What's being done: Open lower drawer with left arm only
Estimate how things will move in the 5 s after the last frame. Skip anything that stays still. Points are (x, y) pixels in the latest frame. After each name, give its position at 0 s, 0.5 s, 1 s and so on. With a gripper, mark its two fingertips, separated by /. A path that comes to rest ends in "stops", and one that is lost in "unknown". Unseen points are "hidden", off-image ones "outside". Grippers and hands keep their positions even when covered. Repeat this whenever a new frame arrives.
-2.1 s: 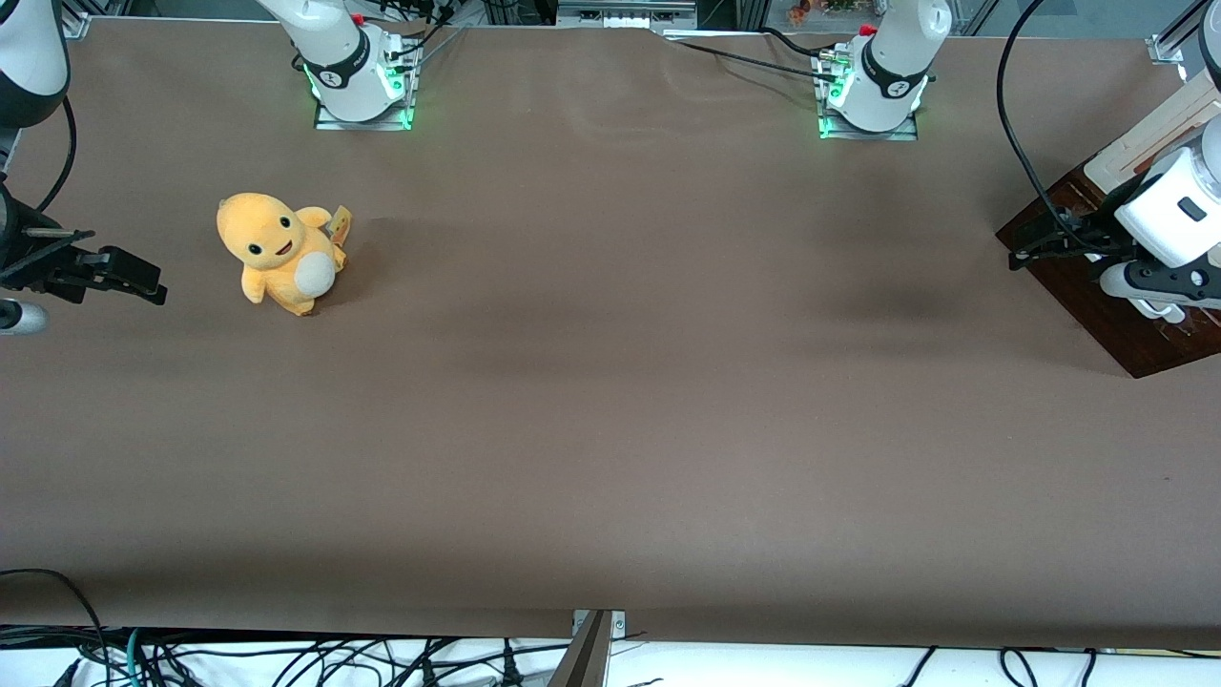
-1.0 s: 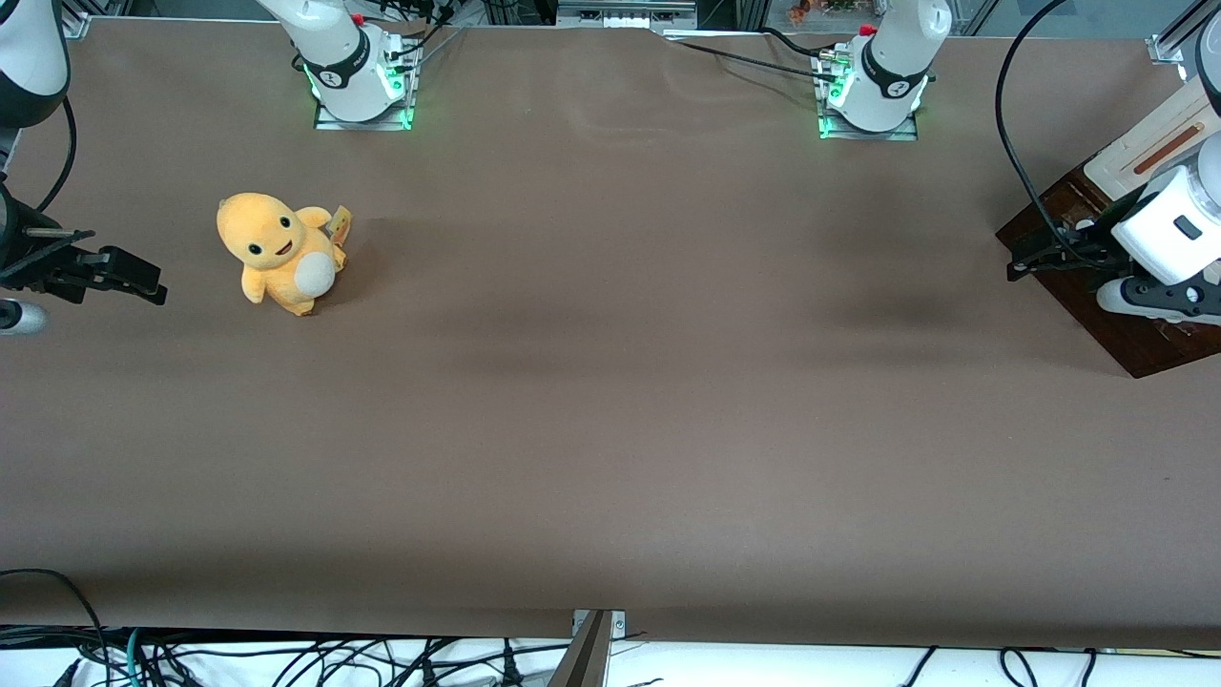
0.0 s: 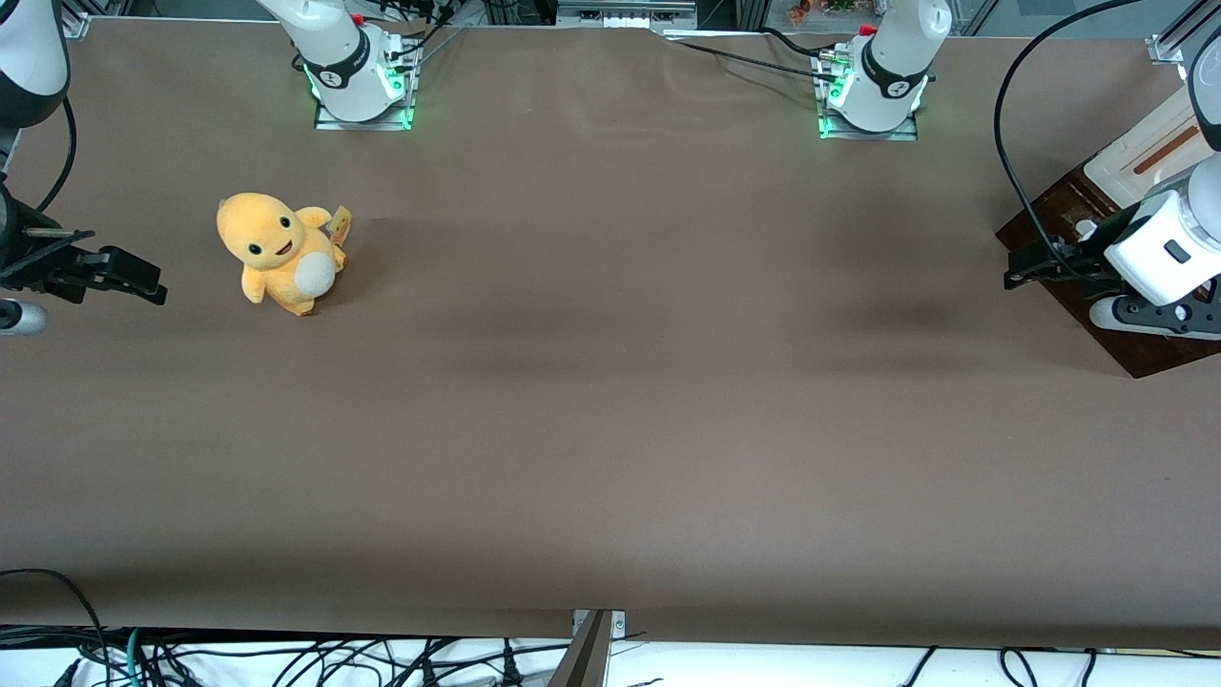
gripper: (1007, 282)/(1079, 290) (1048, 289)/(1129, 285) (1049, 295)/(1130, 276) (1041, 281)/(1116, 264) (1050, 283)/(1110, 263) (1075, 278)/(1126, 257) (1086, 279)/(1131, 258) (1095, 275)/(1132, 257) (1105, 278)/(1140, 261) (1115, 273)/(1131, 265) (1115, 273)/(1125, 268)

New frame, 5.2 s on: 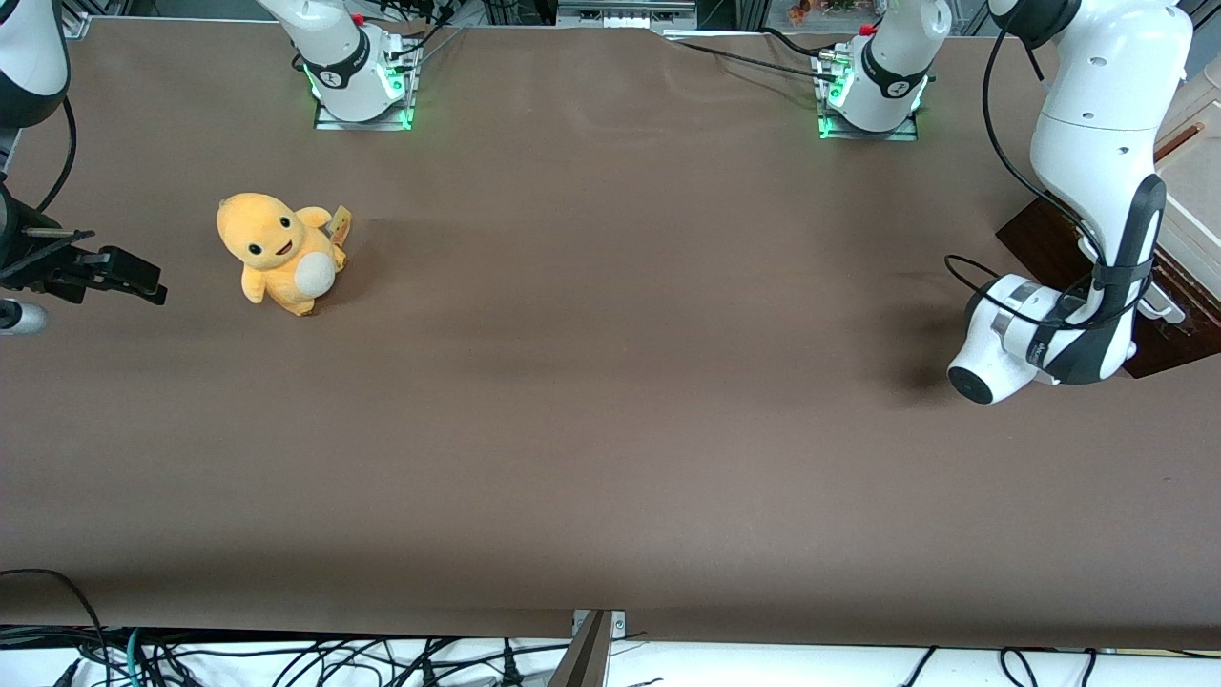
dark wooden lower drawer with white handle: (1185, 250) (1173, 259) (1161, 266) (1149, 274) stops
gripper: (1115, 273)/(1124, 268) (1104, 282)/(1114, 277) (1092, 293)/(1101, 288) (1080, 300)/(1089, 295) (1077, 303)/(1086, 299) (1076, 304)/(1085, 299) (1074, 307)/(1083, 302) (1066, 310)/(1088, 298) (1046, 315)/(1091, 292) (1025, 318)/(1071, 290) (1005, 323)/(1066, 294)

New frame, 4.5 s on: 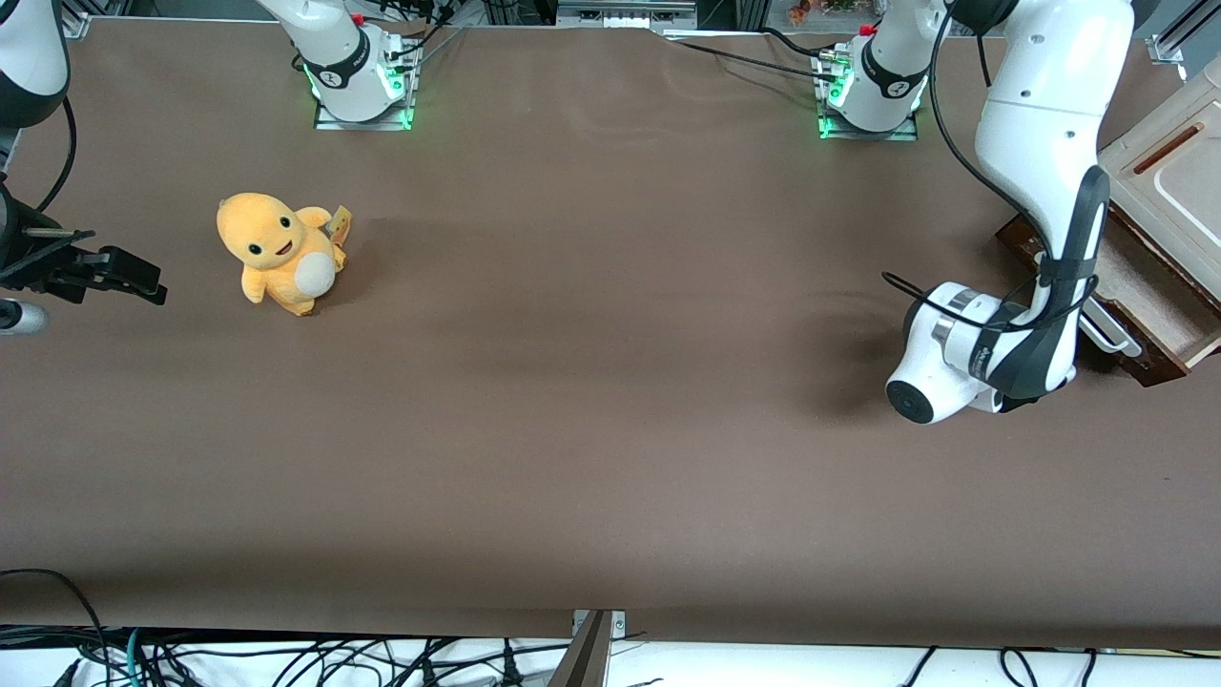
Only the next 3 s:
gripper: (1026, 318)/(1072, 290) (1006, 323)/(1065, 293) (983, 315)/(1056, 292) (981, 263)/(1061, 255) (979, 265)/(1054, 267) (999, 238)/(1074, 239) (1000, 242)/(1076, 243)

